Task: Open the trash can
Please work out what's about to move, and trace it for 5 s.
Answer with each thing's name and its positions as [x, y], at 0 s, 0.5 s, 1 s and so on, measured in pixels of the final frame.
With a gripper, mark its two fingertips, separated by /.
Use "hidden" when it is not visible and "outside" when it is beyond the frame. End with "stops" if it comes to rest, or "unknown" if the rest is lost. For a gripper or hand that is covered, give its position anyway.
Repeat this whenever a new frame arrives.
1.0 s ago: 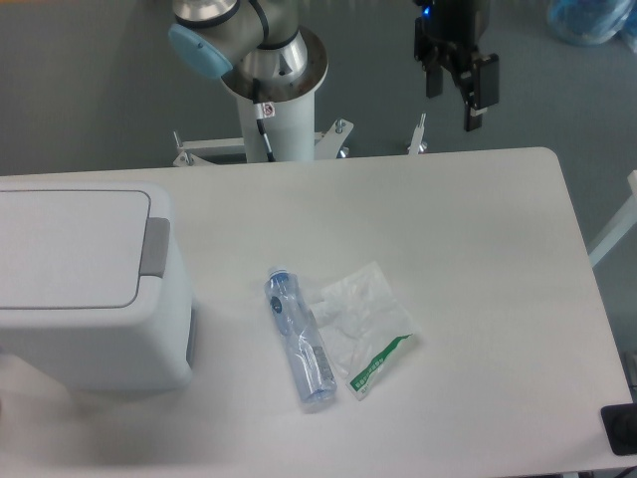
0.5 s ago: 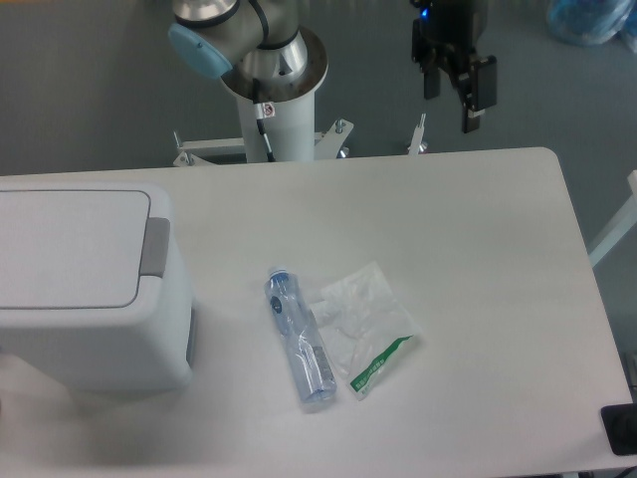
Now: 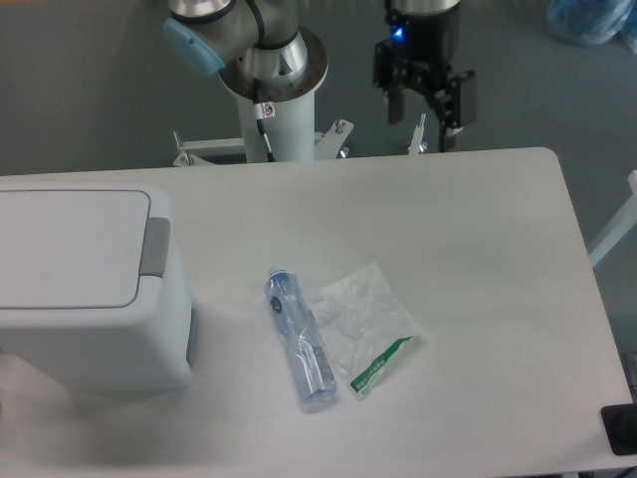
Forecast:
gripper: [452, 144]/[406, 118] [388, 189]/[325, 172] [298, 247]/[222, 235] [252, 279]/[173, 264] [245, 278]/[168, 263] [238, 276]/[163, 260] stops

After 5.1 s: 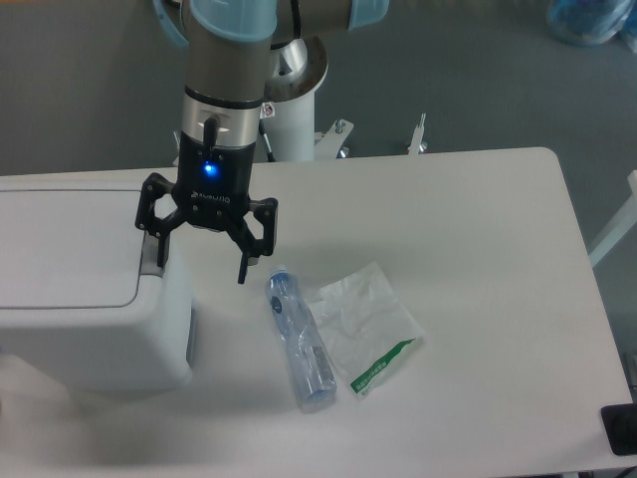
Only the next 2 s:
white trash can lid: [70, 249] [70, 249] [70, 249] [70, 249] [24, 195]

